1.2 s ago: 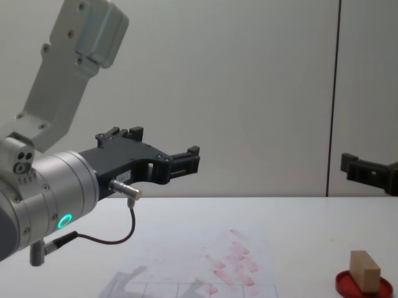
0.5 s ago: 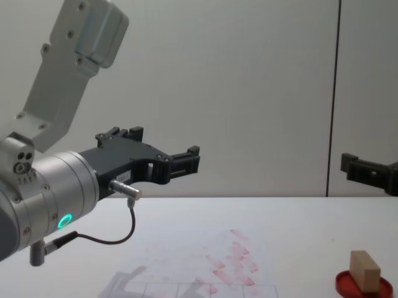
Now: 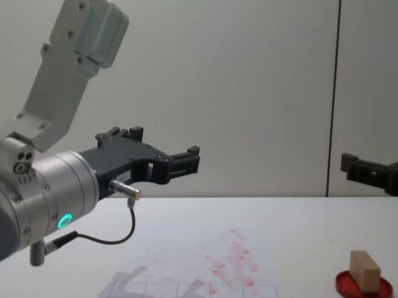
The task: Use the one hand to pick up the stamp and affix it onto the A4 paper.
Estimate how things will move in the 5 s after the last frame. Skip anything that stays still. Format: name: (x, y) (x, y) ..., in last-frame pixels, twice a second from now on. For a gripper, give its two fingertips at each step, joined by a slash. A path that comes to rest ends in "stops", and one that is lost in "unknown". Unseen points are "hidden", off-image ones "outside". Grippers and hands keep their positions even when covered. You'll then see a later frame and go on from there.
wooden block stamp: (365, 272) (365, 272) (365, 272) (365, 272) (365, 272) (366, 273) (370, 276) (375, 275) (357, 236) (316, 224) (270, 243)
round red ink pad: (364, 286) (364, 286) (364, 286) (364, 286) (364, 286) (365, 286) (369, 287) (373, 287) stops
robot's right gripper: (342, 162)/(397, 152) (343, 167)/(397, 157) (327, 197)/(385, 188) (319, 224)/(379, 215) (326, 248)/(384, 241) (339, 266)/(367, 263) (353, 275)/(367, 273) (362, 277)/(377, 277) (349, 229)/(364, 229) (296, 198)/(309, 197) (229, 222)/(241, 220)

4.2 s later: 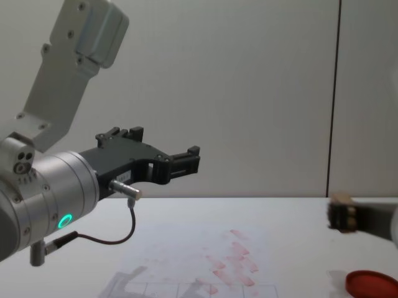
wooden block stamp: (344, 213) (298, 232) (252, 251) (215, 267) (215, 270) (220, 259) (242, 213) (293, 200) (329, 230) (364, 250) (377, 271)
A4 paper with red marks: (194, 266) (194, 266) (194, 265) (193, 266) (193, 268) (195, 264) stops
robot's right gripper: (333, 210)/(348, 210) (269, 203)/(282, 202) (214, 236)/(227, 234) (206, 269)/(218, 266) (207, 282)/(219, 279) (208, 274)/(220, 271) (228, 215)/(240, 212) (282, 193)/(294, 191) (318, 232)/(331, 230) (350, 251)/(364, 249) (368, 263)/(386, 261)

